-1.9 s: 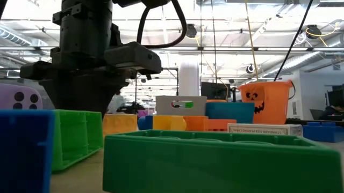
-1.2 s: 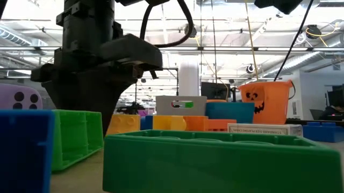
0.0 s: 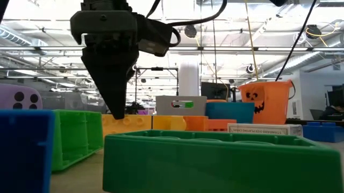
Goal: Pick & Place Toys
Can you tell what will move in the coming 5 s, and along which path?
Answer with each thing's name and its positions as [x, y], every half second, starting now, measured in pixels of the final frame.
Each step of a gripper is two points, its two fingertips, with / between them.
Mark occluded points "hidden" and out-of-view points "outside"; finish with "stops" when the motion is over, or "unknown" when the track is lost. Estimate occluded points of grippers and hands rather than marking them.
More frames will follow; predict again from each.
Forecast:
yellow toy brick: [126, 127] [126, 126] [128, 127] [130, 130] [130, 130] [130, 130] [130, 130] [130, 130] [130, 110] [131, 76] [132, 43]
robot's left gripper: [119, 116]/[118, 116] [120, 116]/[117, 116] [123, 116]/[123, 116] [124, 116]/[123, 115] [126, 115]/[122, 113] [139, 113]/[132, 114] [140, 113]/[128, 114] [142, 128]/[130, 131] [139, 132]/[130, 135] [137, 127]/[133, 129] [140, 62]/[137, 58]
robot's right gripper: outside outside outside outside outside outside outside/[238, 7] outside/[235, 11] [231, 2]/[228, 18] outside/[211, 11] outside

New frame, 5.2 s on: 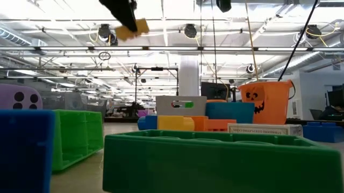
yellow toy brick: [132, 29] [133, 24] [143, 12] [148, 12] [151, 11] [151, 12] [160, 36] [171, 64] [179, 91] [179, 106] [178, 107]
robot's left gripper: [139, 36]/[137, 33] [139, 29]/[138, 26] [149, 19]/[148, 15] [156, 16]/[156, 13] [157, 17]/[158, 15] outside outside outside outside outside outside
robot's right gripper: outside outside/[163, 9] outside/[162, 16] [156, 0]/[162, 18] [156, 6]/[159, 15] [155, 6]/[158, 16] [162, 28]/[165, 35] [179, 52]/[182, 56] [179, 91]/[182, 94] [177, 95]/[183, 99] [164, 46]/[170, 57]

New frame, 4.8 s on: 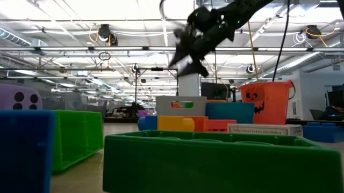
robot's right gripper: [168, 69]/[175, 78] [161, 29]/[166, 42] [152, 6]/[157, 23] outside/[155, 12] outside outside outside outside outside outside outside

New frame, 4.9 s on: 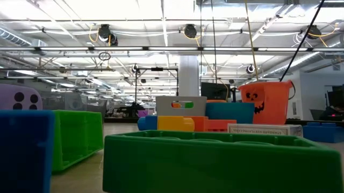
blue toy brick: [324, 132] [324, 132] [324, 132] [324, 132] [324, 132] [324, 132] [324, 132] [324, 133] [316, 133] [275, 38] [195, 15]
robot's right gripper: outside outside outside outside outside/[321, 12] outside/[321, 68] [338, 107]/[308, 109] outside/[314, 127] [338, 139]/[308, 137] [308, 46]/[287, 60] [188, 13]/[185, 20]

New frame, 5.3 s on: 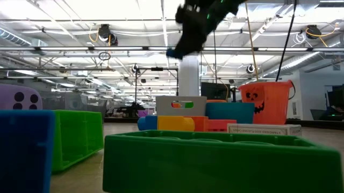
blue toy brick: [175, 53] [183, 102] hidden hidden hidden hidden hidden hidden hidden hidden hidden
robot's left gripper: outside outside outside outside outside outside outside outside outside outside [58, 69]/[9, 64]
robot's right gripper: [173, 53]/[174, 57] [176, 103]/[179, 105] [170, 84]/[176, 90] [166, 24]/[170, 36] outside outside outside outside outside outside outside

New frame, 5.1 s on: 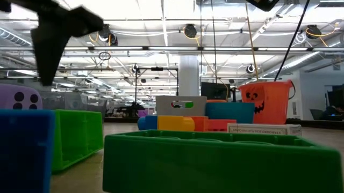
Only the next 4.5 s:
flat gray toy brick: hidden hidden hidden hidden hidden hidden [109, 76] [128, 51] [154, 23] [158, 20]
robot's left gripper: [52, 83]/outside [72, 120]/[30, 125] [80, 131]/[41, 138] [86, 122]/[51, 128] [91, 126]/[55, 132] [83, 136]/[48, 140] [90, 119]/[76, 119] [131, 47]/[130, 43] [155, 27]/[155, 23] [158, 25]/[158, 23]
robot's right gripper: outside outside outside outside outside outside outside outside outside/[173, 20] [158, 4]/[165, 24]

